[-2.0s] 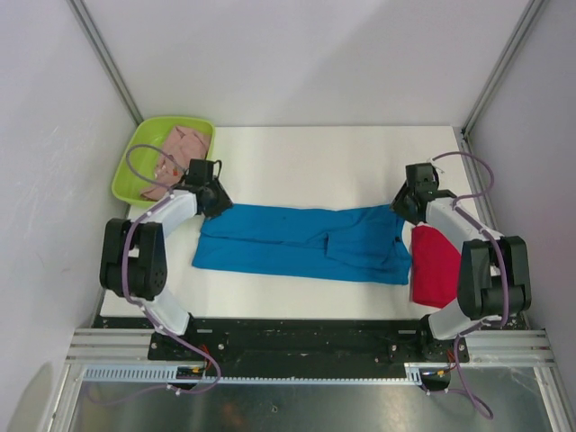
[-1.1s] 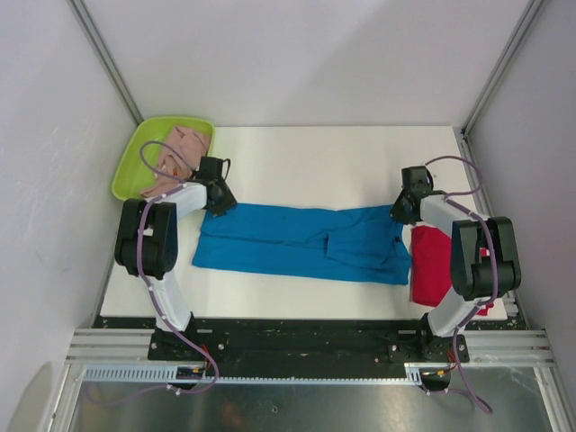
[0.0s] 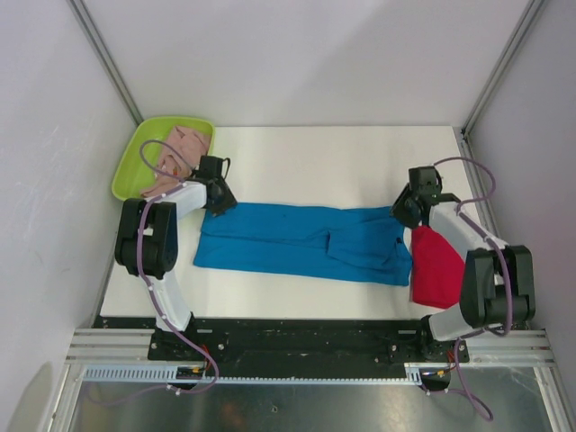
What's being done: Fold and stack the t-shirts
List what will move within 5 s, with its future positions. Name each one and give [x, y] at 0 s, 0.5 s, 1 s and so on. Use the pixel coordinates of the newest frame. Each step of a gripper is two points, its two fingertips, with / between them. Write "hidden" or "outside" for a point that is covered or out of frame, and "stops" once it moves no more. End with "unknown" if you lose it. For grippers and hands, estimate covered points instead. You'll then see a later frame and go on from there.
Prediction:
blue t-shirt: [305, 243] [305, 243] [304, 240] [304, 237] [302, 232] [296, 217] [307, 205] [311, 205] [315, 204] [320, 200] [323, 199]
robot's left gripper: [224, 212]/[233, 207] [225, 206]/[234, 201] [227, 203]/[236, 198] [227, 201]/[236, 196] [230, 210]/[239, 205] [242, 231]/[251, 227] [257, 244]/[267, 242] [266, 254]/[275, 254] [264, 260]/[274, 260] [270, 244]/[280, 244] [248, 225]/[257, 223]
robot's right gripper: [391, 215]/[399, 221] [377, 258]/[389, 271] [380, 275]/[390, 292] [387, 268]/[395, 281] [391, 239]/[397, 250] [383, 182]/[390, 190] [379, 159]/[392, 168] [394, 170]/[406, 178] [399, 169]/[399, 169] [404, 154]/[419, 163] [377, 176]/[391, 185]

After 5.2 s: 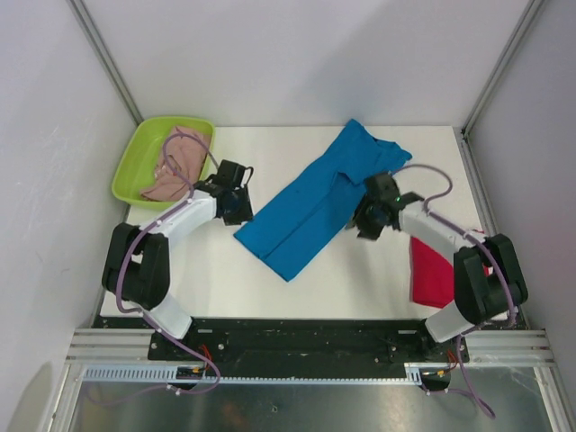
blue t-shirt: [323, 199] [323, 199] [323, 199] [323, 199] [333, 208] [342, 223] stops
robot's left gripper: [242, 222]/[251, 220] [238, 231]/[247, 229] [233, 230]/[242, 228] [233, 233]/[242, 231] [242, 246]/[251, 244] [269, 271]/[277, 271] [275, 283]/[283, 283] [274, 289]/[282, 290] stops
robot's right gripper: [347, 227]/[357, 234] [299, 265]/[307, 272] [286, 275]/[293, 282] [286, 278]/[286, 278] [323, 294]/[323, 294] [357, 314]/[357, 314] [352, 313]/[361, 318] [357, 309]/[368, 316] [358, 314]/[367, 320] [356, 316]/[363, 321] [358, 317]/[360, 319]

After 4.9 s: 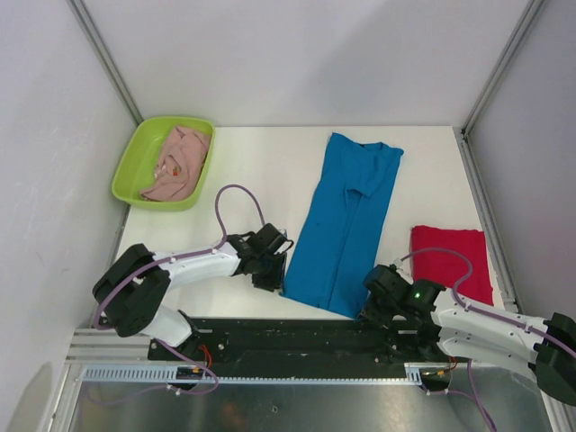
blue t-shirt: [343, 227] [343, 227] [344, 225] [348, 215] [351, 206] [351, 198] [352, 193] stops
robot's left gripper: [275, 290]/[283, 290] [282, 291]/[282, 291] [286, 287]/[286, 287] [302, 265]/[302, 265] [319, 222]/[319, 222] [323, 193]/[323, 193] [323, 184]/[323, 184] [324, 180]/[324, 180] [323, 180]/[323, 180] [313, 177]/[319, 175] [312, 201]/[314, 201]
robot's right gripper: [358, 317]/[361, 319] [359, 316]/[360, 317] [361, 314]/[361, 314] [362, 293]/[362, 293] [369, 239]/[369, 239] [372, 210]/[372, 210] [379, 209]/[379, 209] [383, 203]/[383, 203] [383, 201]/[386, 204] [376, 189]/[377, 191] [357, 190]/[358, 191]

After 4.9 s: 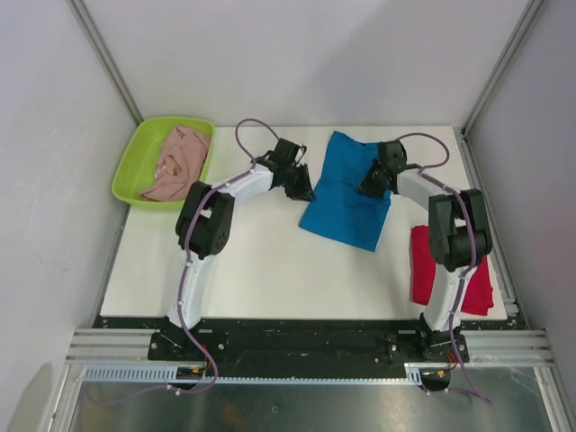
robot's left gripper: [313, 199]/[315, 199] [311, 203]/[313, 202] [301, 212]/[306, 211] [297, 219]/[302, 218] [294, 223]/[299, 223] [293, 223]/[299, 222] [293, 223]/[299, 222] [292, 224]/[298, 223] [293, 226]/[301, 225] [296, 226]/[304, 224] [300, 226]/[307, 225]
robot's right gripper: [358, 191]/[359, 192] [357, 188]/[357, 188] [360, 182]/[361, 182] [364, 222]/[366, 223] [371, 248]/[372, 249] [373, 247]/[376, 250] [373, 248]/[377, 251] [371, 246]/[374, 248] [373, 247]/[373, 247] stops

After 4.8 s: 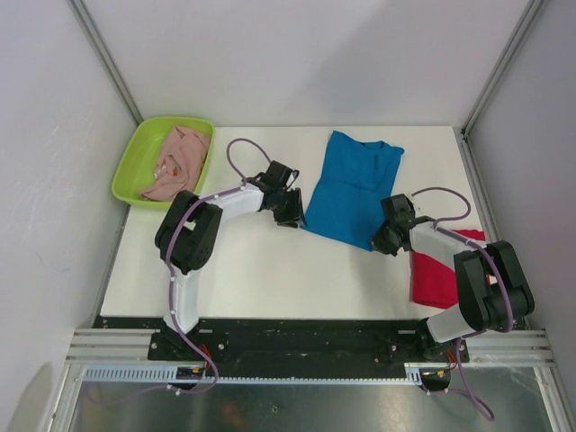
blue t-shirt: [352, 191] [351, 194] [338, 209] [330, 217] [330, 210] [331, 203] [330, 193] [329, 183] [315, 176] stops
robot's left gripper: [299, 227]/[306, 225] [304, 227]/[306, 226] [296, 240]/[296, 240] [281, 270]/[281, 270] [287, 226]/[287, 226] [296, 176]/[296, 176] [299, 161]/[299, 161] [293, 158]/[293, 158] [275, 154]/[275, 154] [260, 160]/[271, 153] [278, 175]/[283, 173]
robot's right gripper: [375, 248]/[375, 248] [377, 248]/[377, 248] [375, 255]/[375, 255] [372, 275]/[372, 275] [375, 238]/[375, 238] [376, 190]/[376, 190] [372, 167]/[372, 167] [367, 159]/[367, 159] [351, 140]/[363, 148] [342, 153]/[353, 157] [331, 173]/[341, 175]

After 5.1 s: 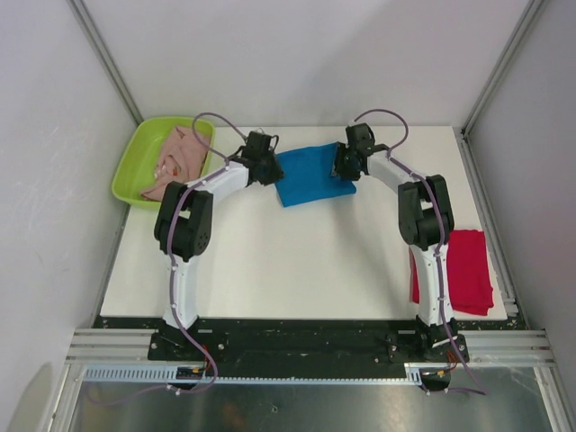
blue t-shirt: [313, 175] [315, 189] [316, 204] [317, 212] stops
robot's left gripper: [279, 179]/[284, 176] [281, 198]/[285, 196] [279, 221]/[283, 219] [291, 181]/[295, 180] [294, 180]/[297, 179] [294, 185]/[296, 184] [294, 184]/[296, 183] [294, 183]/[297, 182] [291, 174]/[300, 171] [306, 194]/[314, 191] [305, 196]/[313, 194]
robot's right gripper: [332, 176]/[342, 178] [338, 189]/[347, 191] [337, 214]/[347, 216] [348, 203]/[357, 206] [348, 183]/[354, 186] [352, 187]/[358, 189] [358, 187]/[358, 187] [360, 186]/[367, 189] [383, 182]/[397, 189] [409, 222]/[420, 229] [415, 233]/[427, 239]

